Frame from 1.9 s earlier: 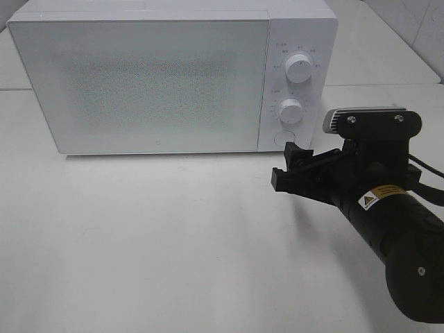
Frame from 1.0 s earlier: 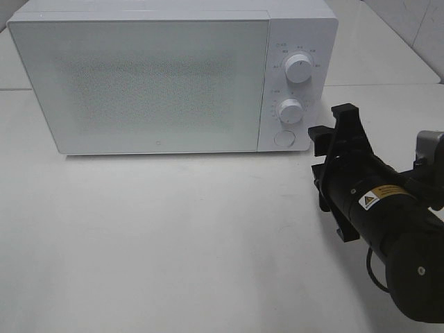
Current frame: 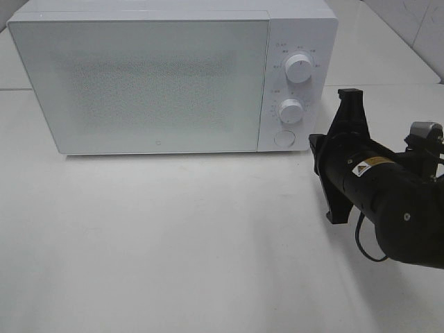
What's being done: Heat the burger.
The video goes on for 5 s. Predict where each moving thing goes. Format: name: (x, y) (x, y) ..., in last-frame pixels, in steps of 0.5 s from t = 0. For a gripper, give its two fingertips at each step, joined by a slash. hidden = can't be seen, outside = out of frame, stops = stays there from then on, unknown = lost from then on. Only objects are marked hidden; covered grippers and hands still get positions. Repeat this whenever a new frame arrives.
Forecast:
white microwave door: (147, 86) (147, 86) (147, 86) (147, 86) (147, 86) (144, 93) (138, 110) (109, 135) (89, 146) (83, 148) (83, 148)
right gripper: (312, 136)/(312, 142) (299, 136)/(299, 142) (287, 137)/(287, 142) (283, 134)/(283, 139) (283, 134)/(283, 139) (280, 136)/(280, 141) (281, 136)/(281, 141) (282, 136)/(282, 141) (282, 134)/(282, 139) (284, 134)/(284, 139) (274, 139)/(280, 155)

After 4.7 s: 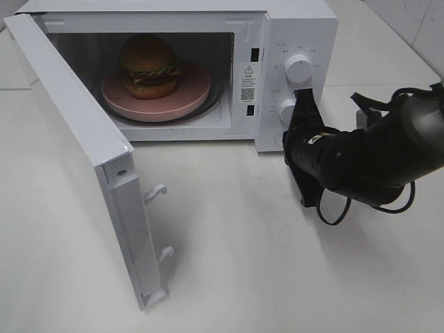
right gripper: (285, 135)/(285, 140) (266, 142)/(276, 165) (247, 150)/(267, 189) (269, 186)/(289, 211) (285, 173)/(314, 204) (296, 151)/(335, 193) (288, 138)/(313, 189) (254, 124)/(275, 173) (215, 110)/(235, 154) (191, 102)/(209, 143) (176, 98)/(193, 136)

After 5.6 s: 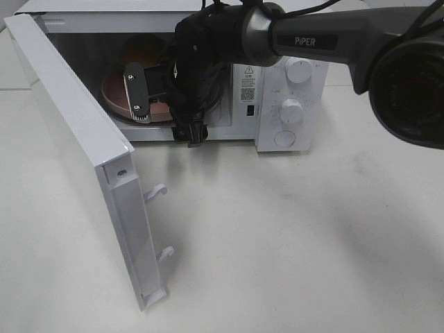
pink plate: (156, 90) (162, 89) (173, 89) (171, 98) (169, 108) (173, 119) (200, 137) (226, 152) (258, 158) (315, 156) (371, 154)
burger: (149, 67) (154, 64) (169, 64) (164, 72) (160, 79) (162, 88) (188, 104) (215, 117) (246, 121) (304, 113) (362, 106)
right gripper: (164, 99)/(175, 129) (171, 105)/(173, 117) (175, 106)/(178, 117) (185, 111)/(188, 121) (195, 116)/(198, 126) (210, 123)/(213, 134) (244, 143)/(247, 153) (278, 160)/(280, 171) (318, 171)/(321, 182) outside outside

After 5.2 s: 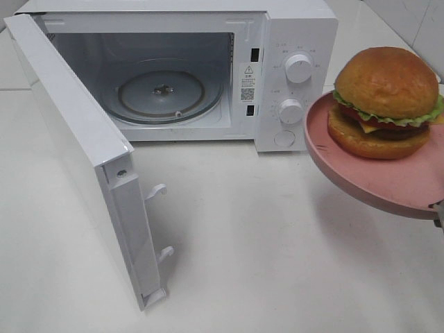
pink plate: (394, 153) hidden hidden hidden hidden hidden hidden hidden (441, 240) stops
right gripper: outside outside outside outside outside (443, 239)/(443, 250) (443, 239)/(443, 250) (439, 237)/(441, 252) (430, 226)/(428, 254) (427, 201)/(432, 239) (440, 195)/(442, 232)

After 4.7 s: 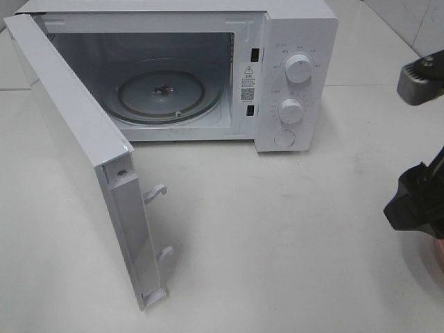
right gripper: (427, 187)/(437, 229) (443, 198)/(443, 232) outside outside outside outside outside outside outside outside outside

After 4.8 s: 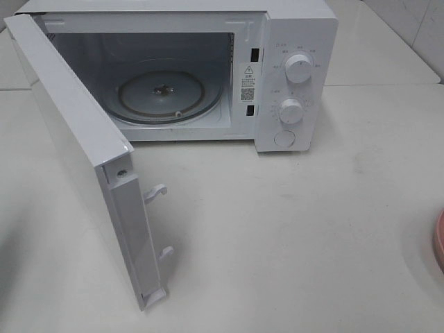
white microwave door: (83, 148) (83, 148) (87, 147) (110, 134) (137, 112) (146, 95) (146, 92) (147, 88) stops
left gripper: outside outside (37, 123)/(40, 127) (68, 114)/(72, 118) (101, 98)/(105, 102) (137, 82)/(142, 85) (159, 80)/(164, 82) (181, 78)/(186, 80) (196, 76)/(201, 78) (197, 89)/(203, 92) (196, 170)/(201, 173)

